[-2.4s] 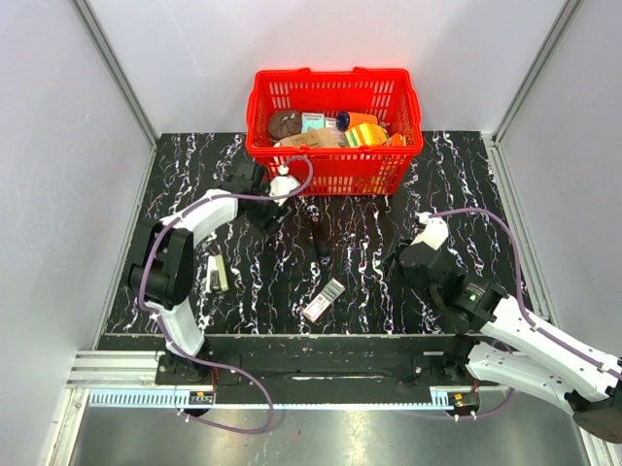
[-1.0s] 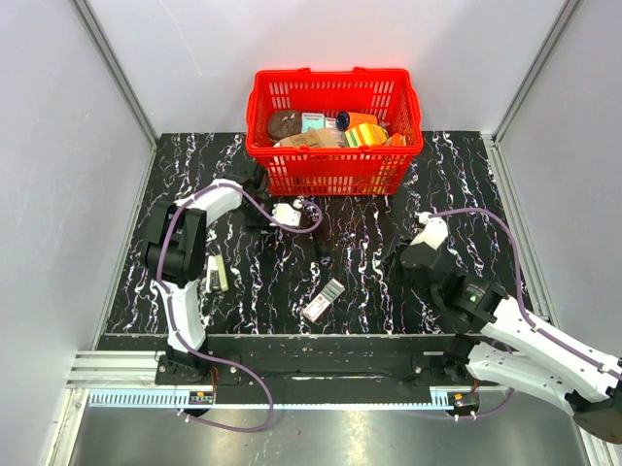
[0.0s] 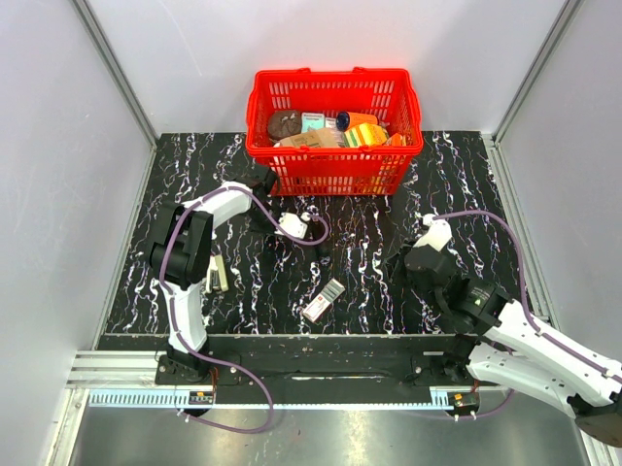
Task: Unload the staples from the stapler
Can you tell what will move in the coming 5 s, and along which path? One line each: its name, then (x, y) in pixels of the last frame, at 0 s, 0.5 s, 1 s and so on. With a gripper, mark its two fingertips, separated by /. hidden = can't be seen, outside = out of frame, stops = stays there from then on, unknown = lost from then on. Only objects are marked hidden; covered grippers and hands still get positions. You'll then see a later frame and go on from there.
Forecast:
silver staple strip: hidden hidden (314, 217) (316, 202) (318, 197) (318, 201) (320, 201) (322, 201) (322, 201) (326, 205) (330, 242)
left gripper: (269, 238)/(275, 232) (272, 243)/(276, 238) (295, 229)/(298, 225) (314, 200)/(317, 196) (317, 196)/(320, 192) (318, 201)/(321, 197) (318, 201)/(321, 197) (319, 202)/(322, 198) stops
right gripper: (387, 267)/(390, 259) (387, 267)/(390, 259) (380, 259)/(380, 251) (353, 242)/(350, 234) (325, 222)/(324, 213) (316, 211)/(318, 203) (315, 209)/(319, 201) (315, 208)/(322, 200) (316, 207)/(321, 202) (322, 212)/(326, 206) (327, 246)/(330, 240)

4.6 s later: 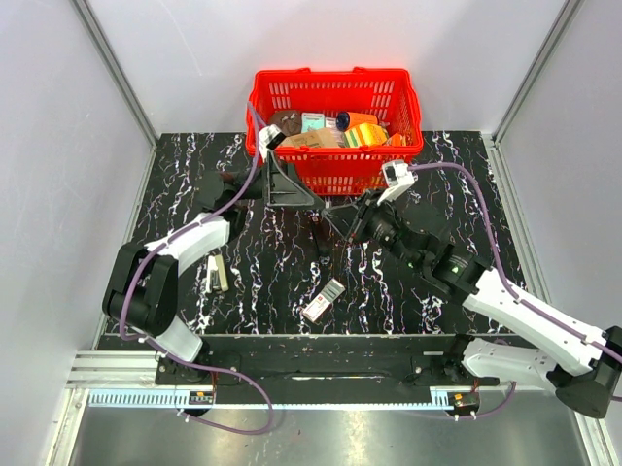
silver staple strip: (328, 206) (330, 255) hidden hidden hidden hidden hidden hidden (332, 290) (332, 290) hidden
left gripper: (322, 208)/(325, 202) (315, 206)/(323, 201) (301, 238)/(307, 217) (293, 259)/(298, 227) (295, 263)/(301, 228) (296, 263)/(302, 227) (296, 263)/(303, 227) (297, 264)/(304, 227) (297, 266)/(305, 231) (291, 297)/(309, 275) (297, 316)/(321, 295)
right gripper: (324, 214)/(328, 208) (328, 257)/(331, 252) (331, 276)/(335, 273) (333, 289)/(337, 287) (333, 290)/(336, 288) (333, 291)/(337, 289) (333, 292)/(337, 290) (332, 291)/(336, 289) (333, 286)/(340, 284) (346, 278)/(352, 277) (348, 273)/(353, 272)

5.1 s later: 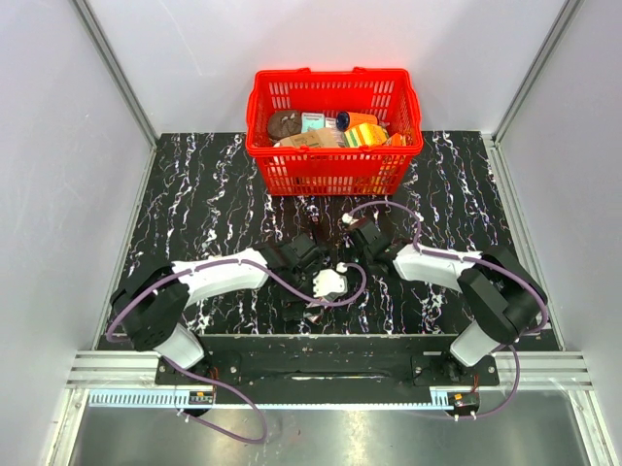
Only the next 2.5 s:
left gripper: (300, 319)/(326, 298) (303, 321)/(330, 296) (306, 319)/(333, 294) (314, 315)/(339, 288) (316, 310)/(341, 284) (310, 297)/(333, 279)
right gripper: (347, 272)/(352, 271) (347, 272)/(352, 271) (348, 274)/(353, 273) (353, 279)/(358, 278) (355, 281)/(360, 280) (358, 285)/(363, 285)

